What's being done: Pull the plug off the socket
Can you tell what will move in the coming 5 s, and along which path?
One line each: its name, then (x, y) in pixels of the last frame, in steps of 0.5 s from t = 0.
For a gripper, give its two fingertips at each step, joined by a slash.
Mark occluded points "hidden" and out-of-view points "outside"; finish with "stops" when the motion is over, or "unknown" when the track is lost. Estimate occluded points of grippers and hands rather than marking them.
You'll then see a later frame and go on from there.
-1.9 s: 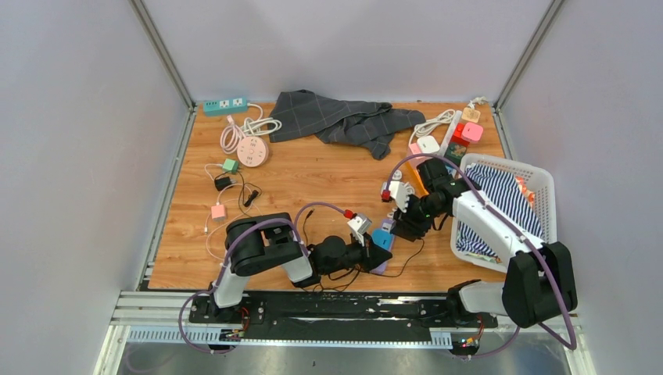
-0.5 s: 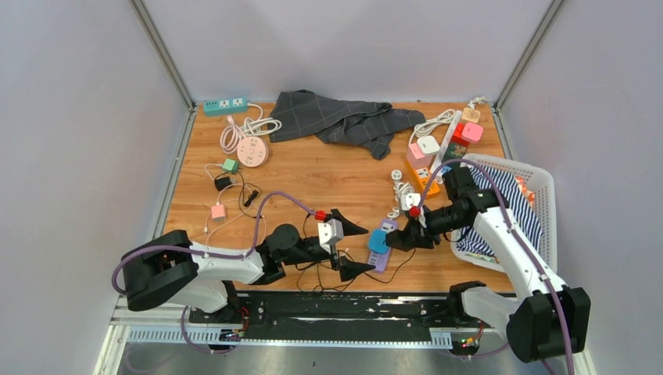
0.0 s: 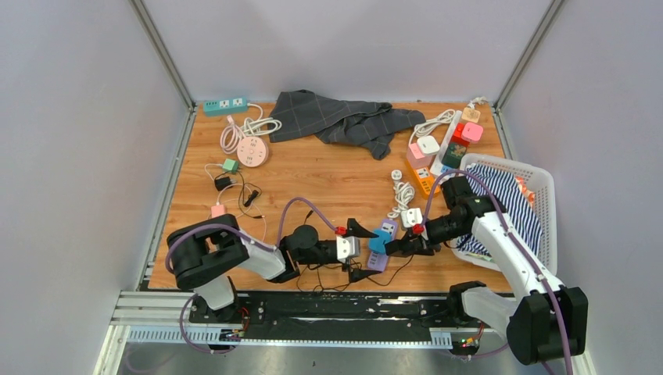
black power adapter: (399, 248) (398, 248) (397, 249) (391, 243) (377, 224) (343, 174) (274, 79) (201, 65) hidden hidden (233, 172)
robot's left gripper: (380, 238)/(382, 271) (387, 238)/(392, 268) (394, 242)/(397, 255) (393, 246)/(395, 255) (372, 223)/(375, 230) (338, 173)/(343, 178) (268, 83)/(277, 84) (188, 64)/(198, 60) (193, 119)/(203, 116) (222, 150)/(230, 148) (226, 164)/(234, 162)
robot's right gripper: (403, 253)/(400, 242) (402, 253)/(400, 243) (402, 254)/(399, 244) (404, 261)/(398, 237) (407, 257)/(404, 224) (409, 242)/(413, 209) (411, 238)/(417, 206) stops

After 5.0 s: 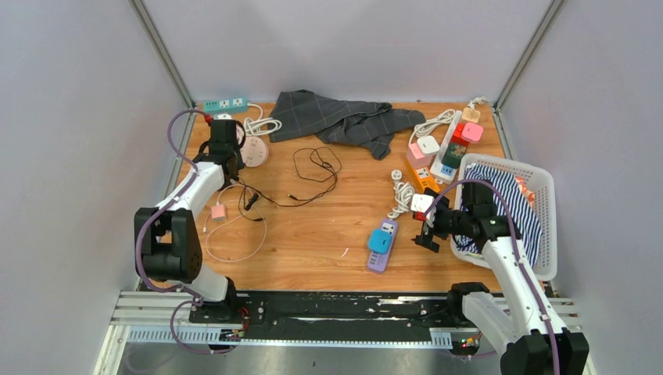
robot's left gripper: (226, 164)/(234, 162) (223, 171)/(241, 166) (218, 171)/(244, 164) (211, 155)/(240, 145) (263, 156)/(285, 152) (326, 188)/(347, 201) (356, 224)/(371, 233) (369, 235)/(381, 243) (374, 235)/(381, 240) stops

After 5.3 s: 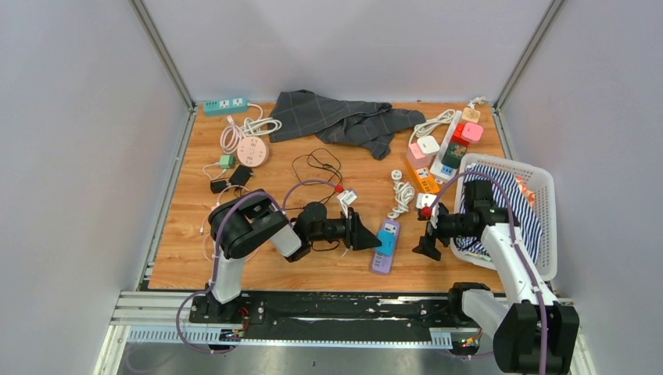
robot's right gripper: (412, 249)/(418, 220) (407, 247)/(413, 220) (407, 247)/(413, 220) (407, 248)/(413, 222) (405, 242)/(411, 216) (408, 236)/(417, 208) (400, 224)/(411, 204) (394, 226)/(404, 212) (402, 236)/(408, 220) (405, 235)/(411, 219) (407, 232)/(413, 219)

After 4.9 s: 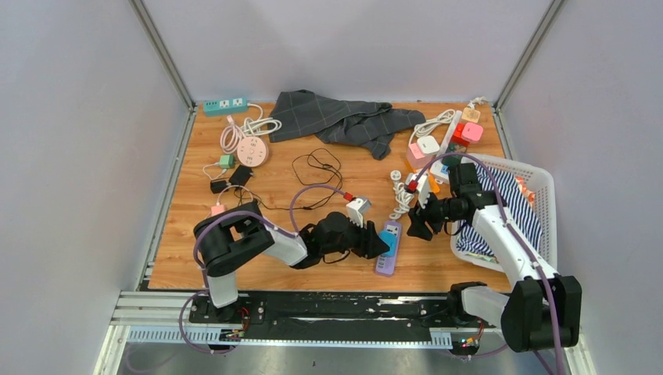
robot's left gripper: (381, 242)/(389, 247) (381, 241)/(390, 246) (390, 240)/(393, 242) (382, 240)/(385, 244) (387, 249)/(389, 253) (387, 256)/(388, 260) (387, 259)/(388, 264) (390, 257)/(391, 261) (387, 256)/(389, 259) (386, 253)/(387, 256) (388, 257)/(390, 261)
robot's right gripper: (407, 233)/(413, 219) (408, 232)/(415, 219) (409, 232)/(416, 219) (408, 236)/(414, 213) (407, 252)/(400, 221) (408, 260)/(399, 232) (408, 262)/(399, 239) (407, 261)/(399, 246) stops

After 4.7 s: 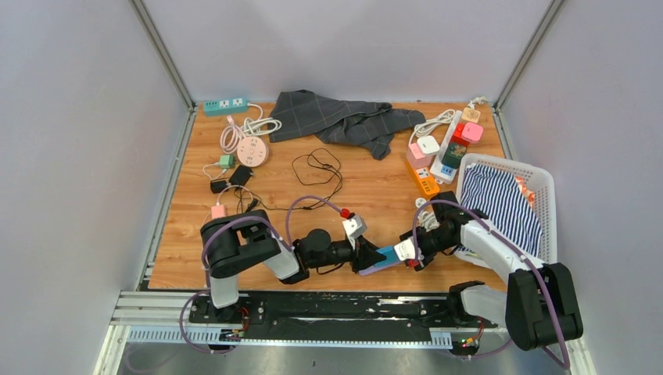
blue square plug: (385, 255) (385, 257) (385, 254) (385, 250) (380, 243) (358, 218) (301, 193) (276, 197) (259, 201) stops
robot's left gripper: (384, 252)/(386, 256) (387, 256)/(389, 260) (385, 255)/(387, 259) (385, 250)/(387, 253) (378, 242)/(381, 245) (356, 216)/(359, 218) (297, 191)/(299, 192) (266, 197)/(267, 195) (257, 201)/(258, 198) (251, 201)/(252, 198) (252, 203)/(252, 200)
robot's right gripper: (406, 260)/(398, 245) (406, 261)/(398, 246) (406, 261)/(398, 246) (406, 261)/(398, 246) (409, 269)/(396, 239) (408, 265)/(400, 232) stops

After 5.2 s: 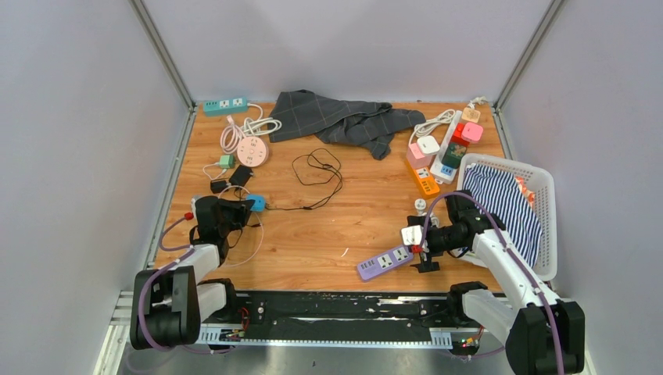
robot's left gripper: (252, 204)/(252, 201) (252, 206)/(252, 197) (251, 208)/(252, 191) (248, 207)/(252, 185) (257, 197)/(268, 183) (280, 200)/(292, 195) (320, 213)/(334, 225) (345, 225)/(359, 252) (374, 240)/(388, 267) (379, 242)/(393, 269) (382, 245)/(394, 268)

